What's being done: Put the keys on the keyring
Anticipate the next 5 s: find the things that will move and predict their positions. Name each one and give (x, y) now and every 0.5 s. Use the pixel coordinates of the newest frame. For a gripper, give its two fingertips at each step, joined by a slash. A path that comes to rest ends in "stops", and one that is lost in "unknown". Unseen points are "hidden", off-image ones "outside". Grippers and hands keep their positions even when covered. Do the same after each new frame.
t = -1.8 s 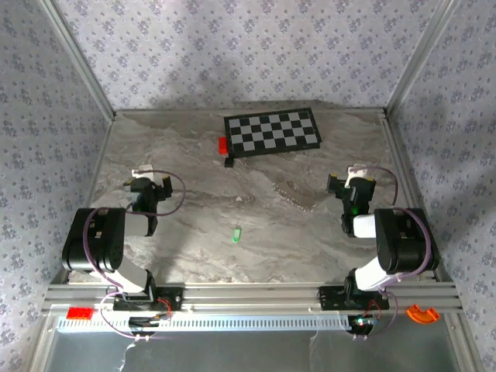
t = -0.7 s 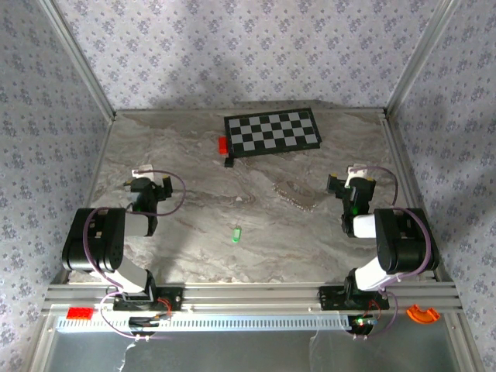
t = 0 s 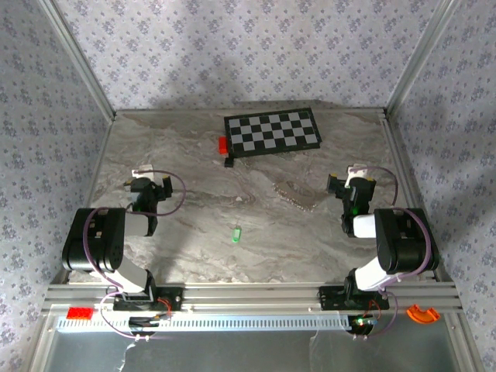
robot's left gripper: (135, 182)/(162, 177) (135, 182)/(162, 177) (135, 181)/(161, 177) (133, 180)/(160, 175) (133, 177)/(161, 172) (155, 180)/(182, 175) (201, 195)/(226, 199) (218, 212)/(240, 218) (231, 216)/(251, 223) stops
robot's right gripper: (336, 175)/(363, 179) (336, 175)/(363, 179) (335, 176)/(362, 179) (333, 174)/(360, 176) (332, 172)/(361, 174) (333, 172)/(363, 179) (305, 196)/(333, 197) (299, 206)/(323, 206) (308, 206)/(325, 209) (316, 201)/(326, 204) (310, 203)/(318, 205)

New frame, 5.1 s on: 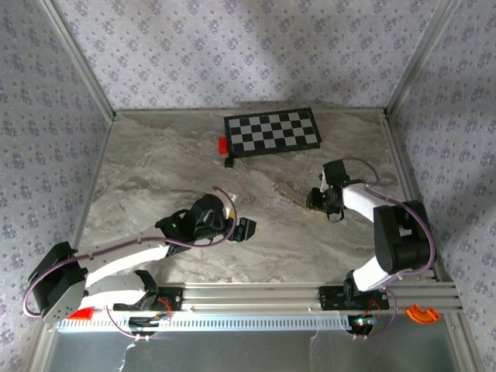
metal keyring plate with small rings: (297, 196) (290, 197) (288, 197) (288, 197) (288, 197) (283, 197) (282, 199) (283, 200) (284, 200) hidden hidden
robot's left gripper: (235, 214)/(254, 223) (232, 212)/(251, 220) (225, 210)/(245, 218) (222, 210)/(241, 217) (227, 213)/(246, 221) (229, 213)/(247, 221) (228, 211)/(245, 219) (241, 218)/(255, 225) (277, 210)/(287, 213) (283, 215)/(292, 216) (276, 217)/(284, 218)
robot's right gripper: (309, 205)/(317, 207) (295, 212)/(301, 212) (275, 223)/(283, 223) (291, 211)/(306, 214) (301, 206)/(314, 208) (289, 211)/(299, 212) (272, 221)/(281, 221) (294, 205)/(308, 209) (308, 203)/(329, 211) (313, 205)/(335, 215) (314, 205)/(336, 214)

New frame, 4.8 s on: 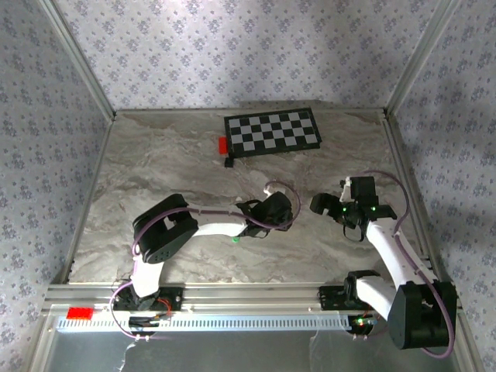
robot's left gripper: (280, 216)/(288, 217) (270, 218)/(278, 219) (267, 214)/(274, 216) (277, 221)/(284, 223) (267, 224)/(274, 225) (254, 223)/(262, 223) (248, 219)/(255, 220) (261, 219)/(267, 220) stops

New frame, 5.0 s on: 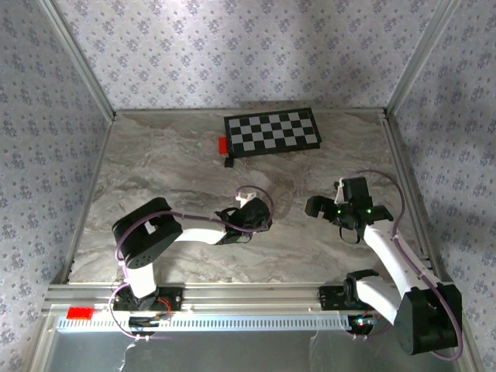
metal keyring plate with small rings: (277, 201) (279, 201) (281, 201) (281, 201) (279, 201) (261, 224) (251, 239) (254, 237) (254, 241) (252, 245) (252, 246)
robot's left gripper: (261, 219)/(267, 217) (263, 217)/(265, 217) (270, 218)/(273, 218) (272, 216)/(272, 216) (268, 218)/(268, 218) (258, 212)/(258, 212) (253, 218)/(253, 218) (253, 221)/(253, 221) (253, 225)/(253, 225) stops
robot's right gripper: (309, 208)/(333, 216) (310, 208)/(334, 216) (310, 209)/(334, 217) (311, 208)/(335, 217) (312, 207)/(336, 215) (299, 198)/(315, 197) (269, 223)/(273, 213) (262, 236)/(262, 235) (259, 239)/(259, 237) (259, 234)/(261, 225) (256, 233)/(258, 224)

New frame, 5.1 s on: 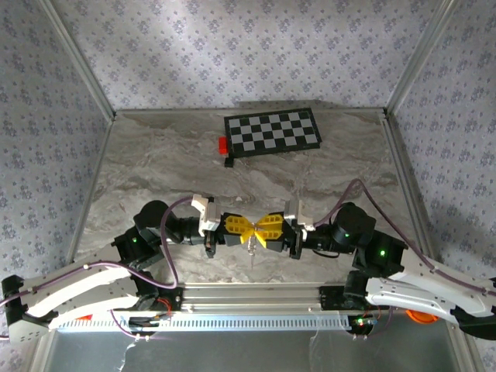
metal keyring plate with small rings: (252, 246) (256, 243) (261, 240) (262, 237) (259, 240) (258, 244) (257, 246) (257, 248) stops
robot's left gripper: (254, 227)/(254, 228) (254, 226)/(254, 226) (245, 219)/(247, 228) (250, 218)/(253, 230) (258, 222)/(259, 226) (259, 224)/(259, 224) (255, 229)/(255, 229) (255, 233)/(255, 233) (255, 234)/(255, 235) (252, 226)/(252, 238) (249, 226)/(250, 239)
robot's right gripper: (255, 232)/(256, 225) (256, 229)/(256, 229) (265, 223)/(265, 223) (265, 223)/(265, 223) (265, 223)/(265, 223) (264, 225)/(265, 222) (270, 242)/(274, 225) (260, 246)/(261, 233) (259, 237)/(259, 237) stops

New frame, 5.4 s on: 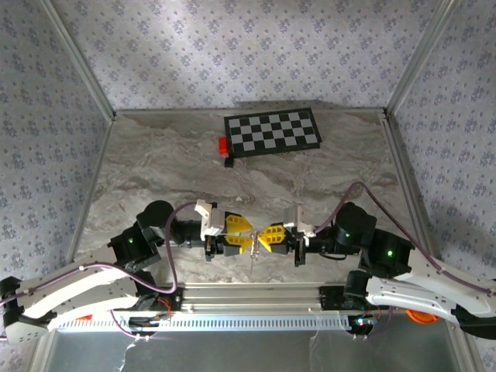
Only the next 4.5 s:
metal keyring plate with small rings: (253, 252) (254, 250) (255, 248) (250, 240) (241, 233) (230, 229) (222, 229) (220, 233) (219, 235) (218, 236)
robot's left gripper: (252, 227)/(252, 239) (254, 232)/(254, 236) (253, 233)/(253, 233) (249, 224)/(249, 224) (237, 214)/(237, 214) (225, 216)/(225, 216) (215, 217)/(215, 218) (213, 220)/(213, 220) stops
robot's right gripper: (259, 238)/(259, 238) (259, 238)/(259, 238) (258, 240)/(259, 233) (270, 231)/(281, 207) (270, 208)/(291, 197) (250, 216)/(268, 209) (237, 227)/(249, 220) (237, 228)/(244, 223) (236, 227)/(239, 225) (245, 226)/(245, 226)

